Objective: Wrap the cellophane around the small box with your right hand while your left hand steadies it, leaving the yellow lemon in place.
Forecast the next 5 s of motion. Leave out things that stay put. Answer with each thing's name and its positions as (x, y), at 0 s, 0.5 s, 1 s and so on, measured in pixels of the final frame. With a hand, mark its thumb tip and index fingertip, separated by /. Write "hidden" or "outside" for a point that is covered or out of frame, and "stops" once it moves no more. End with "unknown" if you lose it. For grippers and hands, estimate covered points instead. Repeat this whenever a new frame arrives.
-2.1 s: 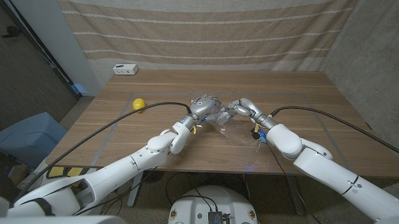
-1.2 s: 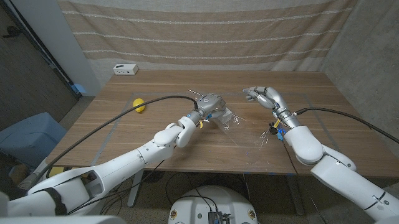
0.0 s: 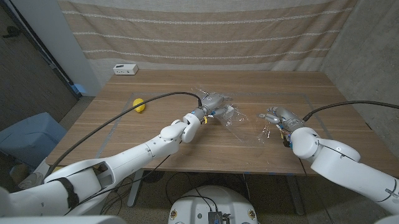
clear cellophane sheet: (233, 120) (233, 120) (234, 119) (232, 119) (228, 117) (228, 112) (223, 110) (222, 110) (224, 110) (226, 111) (228, 111)
left robot hand: (224, 111)/(227, 101) (224, 111)/(227, 101) (224, 111)/(228, 101) (224, 111)/(228, 101) (224, 111)/(229, 101) (223, 112)/(228, 101) (220, 115)/(225, 104) (218, 115)/(223, 103) (216, 106)/(219, 94) (214, 95)/(215, 82) (211, 84)/(210, 71)
right robot hand: (260, 116)/(267, 111) (259, 119)/(264, 118) (263, 124)/(266, 125) (261, 129)/(264, 131) (246, 128)/(249, 131) (238, 108)/(236, 104) (235, 100)/(233, 92) (229, 98)/(226, 92) (228, 101)/(226, 95) (228, 104)/(228, 98) (228, 108)/(229, 101)

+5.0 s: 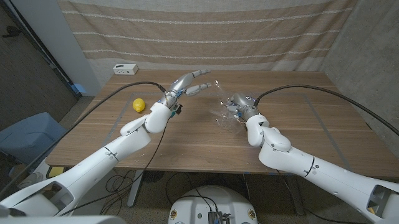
left robot hand: (211, 84)/(210, 71) (205, 80)/(203, 67) (197, 80)/(193, 69) (190, 82)/(184, 73) (194, 81)/(187, 77) (204, 78)/(200, 77) (208, 79)/(212, 81) (211, 80)/(218, 82) (211, 82)/(219, 86) (212, 82)/(216, 88) (216, 82)/(221, 85)
right robot hand: (228, 108)/(229, 101) (227, 113)/(227, 104) (228, 117)/(227, 107) stops

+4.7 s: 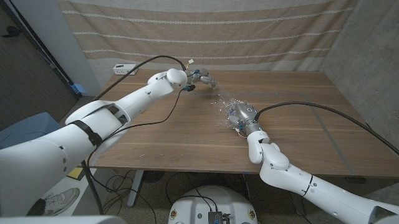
small white box: (236, 118) (236, 118) (236, 117) (236, 116) (238, 116) (244, 116) (247, 114) (251, 113) (254, 113) (260, 115) (266, 116)
clear cellophane sheet: (230, 111) (231, 111) (233, 110) (233, 112) (235, 114) (241, 115) (244, 117) (246, 119) (248, 121) (249, 124) (251, 127)
left robot hand: (212, 82)/(215, 87) (219, 82)/(224, 84) (226, 83)/(234, 82) (228, 90)/(236, 91) (230, 95)/(238, 99) (235, 98)/(241, 102) (238, 101)/(244, 104) (242, 104)/(247, 106) (245, 108)/(251, 108) (249, 119)/(258, 111) (253, 130)/(265, 115)
right robot hand: (231, 119)/(229, 109) (231, 119)/(229, 108) (231, 118)/(229, 108) (231, 117)/(231, 107) (233, 116)/(233, 106) (239, 114)/(241, 104) (249, 107)/(253, 96) (258, 101)/(265, 88) (265, 96)/(275, 82) stops

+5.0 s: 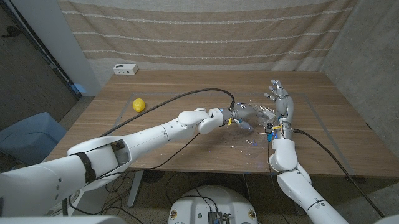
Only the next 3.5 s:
left robot hand: (253, 130)/(265, 115) (253, 131)/(264, 115) (253, 133)/(264, 116) (252, 132)/(262, 114) (250, 122)/(258, 103) (248, 112)/(255, 93) (244, 100)/(245, 82) (232, 87)/(228, 71)
right robot hand: (264, 95)/(272, 81) (265, 90)/(272, 76) (266, 85)/(272, 71) (267, 81)/(272, 67) (267, 80)/(273, 66) stops

